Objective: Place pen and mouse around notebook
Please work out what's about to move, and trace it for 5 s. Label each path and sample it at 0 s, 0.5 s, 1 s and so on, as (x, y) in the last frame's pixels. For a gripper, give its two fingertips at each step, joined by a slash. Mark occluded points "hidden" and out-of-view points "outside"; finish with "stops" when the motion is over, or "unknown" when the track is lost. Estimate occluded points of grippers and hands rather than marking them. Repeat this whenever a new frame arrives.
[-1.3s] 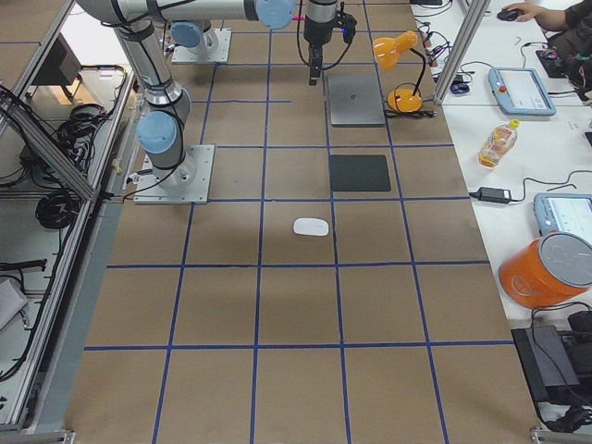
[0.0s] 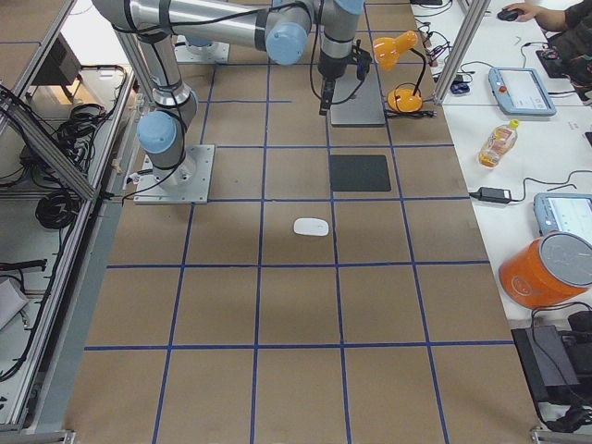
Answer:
white computer mouse: (311, 227) (311, 227) (311, 227) (311, 227) (311, 227) (311, 227) (311, 227) (311, 227) (314, 224) (322, 218) (330, 211)
pink pen: hidden hidden hidden (297, 18) (297, 18) (297, 18) (296, 18) (299, 30) (301, 47) (301, 68) (301, 87)
right gripper: (323, 115)/(325, 107) (328, 154)/(329, 146) (332, 194)/(333, 184) (336, 231)/(336, 221) (329, 237)/(330, 226) (323, 240)/(324, 229) (318, 240)/(319, 229) (315, 240)/(317, 228) (318, 236)/(319, 224) (326, 228)/(327, 216) (335, 220)/(336, 208)
left gripper: outside outside outside (295, 19)/(295, 14) (296, 22)/(296, 16) (296, 21)/(296, 16) (297, 20)/(295, 16) (300, 32)/(297, 29) (303, 48)/(299, 47) (303, 67)/(298, 66) (303, 85)/(298, 85)

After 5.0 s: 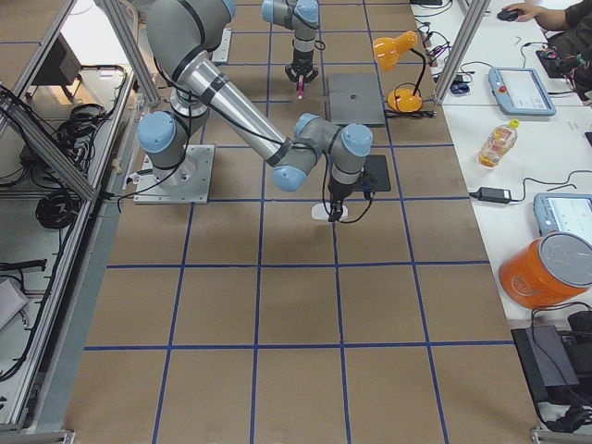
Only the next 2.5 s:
white computer mouse: (329, 212) (343, 194) (357, 176) (366, 164) stops
pink pen: (301, 87) hidden hidden hidden hidden (292, 104)
right gripper: (334, 221)/(335, 209) (348, 202)/(348, 191) (361, 183)/(362, 173) (371, 170)/(371, 160) stops

